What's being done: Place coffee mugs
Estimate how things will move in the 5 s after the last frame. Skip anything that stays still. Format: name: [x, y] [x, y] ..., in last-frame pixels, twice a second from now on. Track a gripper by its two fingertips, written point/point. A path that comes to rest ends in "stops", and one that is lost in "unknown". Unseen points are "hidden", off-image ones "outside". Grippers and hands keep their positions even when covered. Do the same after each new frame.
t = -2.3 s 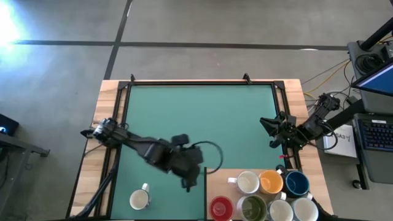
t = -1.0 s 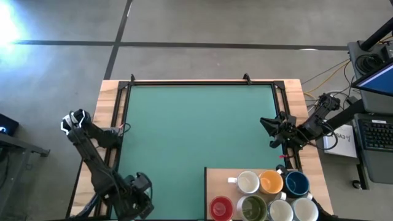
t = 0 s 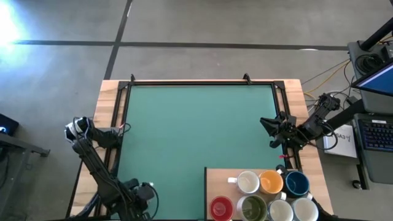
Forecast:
navy and white patterned mug: [142, 198] [156, 186] [170, 174] [182, 163] [192, 157] [205, 162] [209, 171] [210, 175] [211, 177] [212, 178] [214, 180]
robot's left gripper: [148, 204]/[148, 206] [156, 196]/[156, 197] [173, 183]/[173, 183] [184, 171]/[184, 171] [193, 165]/[193, 165] [203, 168]/[203, 169] [206, 180]/[205, 180] [205, 183]/[205, 184] [206, 184]/[206, 185] stops

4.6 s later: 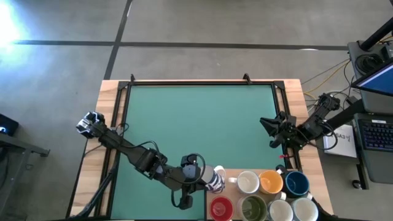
navy and white patterned mug: [212, 178] [215, 181] [217, 159] [233, 134] [221, 125] [214, 119] stops
robot's left gripper: [208, 186]/[208, 187] [210, 184]/[210, 186] [211, 183]/[211, 185] [212, 173]/[212, 175] [207, 155]/[208, 157] [193, 136]/[193, 138] [181, 126]/[181, 127] [178, 116]/[178, 118] [184, 106]/[185, 107] stops
robot's right gripper: [260, 121]/[261, 120] [260, 121]/[261, 120] [260, 121]/[261, 120] [260, 121]/[261, 120] [260, 121]/[261, 120] [260, 121]/[261, 120] [260, 121]/[261, 120] [260, 121]/[261, 120] [261, 120]/[261, 119] [267, 104]/[267, 103] [255, 105]/[256, 103]

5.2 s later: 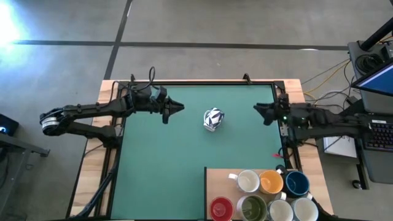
navy and white patterned mug: [214, 119] [214, 119] [214, 119] [214, 119] [212, 120] [212, 122] [216, 119] [227, 114] [234, 115] stops
robot's left gripper: [184, 106]/[185, 107] [184, 110]/[184, 111] [183, 112]/[184, 113] stops
robot's right gripper: [250, 106]/[252, 104] [237, 112]/[240, 111] [228, 110]/[230, 109] [220, 106]/[222, 105] [215, 112]/[216, 111] [214, 117]/[214, 116] [216, 116]/[216, 116] [224, 110]/[224, 110] [227, 118]/[227, 118] [222, 118]/[224, 115] [232, 110]/[236, 107]

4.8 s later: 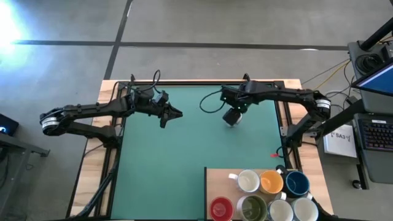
navy and white patterned mug: [233, 118] [233, 118] [232, 119] [230, 123] [225, 140] [223, 155] [221, 161] [219, 166] [218, 172] [217, 178] [220, 182]
robot's right gripper: [229, 112]/[232, 109] [232, 109]/[235, 106] [232, 109]/[232, 109] [229, 112]/[229, 112] [225, 128]/[225, 128] [225, 147]/[225, 147] [224, 154]/[224, 154] [224, 159]/[224, 159] [222, 166]/[223, 166] [222, 168]/[222, 168] [223, 174]/[223, 173]

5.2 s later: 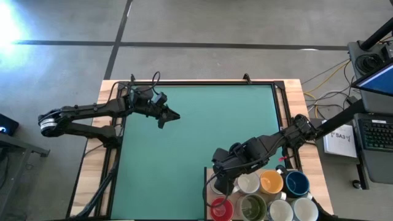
robot's left gripper: [180, 116]/[180, 117] [180, 116]/[180, 117] [180, 116]/[180, 117] [180, 114]/[180, 115] [181, 108]/[181, 109] [181, 107]/[181, 108] [181, 107]/[182, 108] [181, 107]/[182, 108] [181, 107]/[181, 108] [180, 110]/[181, 111] [166, 113]/[166, 114]
robot's right gripper: [221, 176]/[222, 174] [221, 162]/[222, 157] [232, 136]/[233, 132] [245, 126]/[245, 123] [246, 131]/[246, 128] [245, 134]/[245, 132] [244, 128]/[244, 125] [244, 123]/[245, 121] stops

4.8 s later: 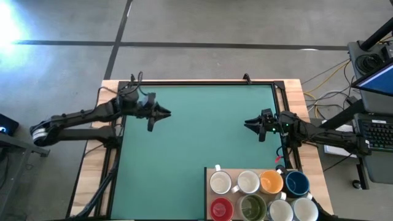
robot's left gripper: [172, 113]/[172, 114] [161, 108]/[162, 110] [159, 107]/[160, 108] [159, 108]/[160, 109] [155, 113]/[156, 114] [152, 109]/[152, 110] stops

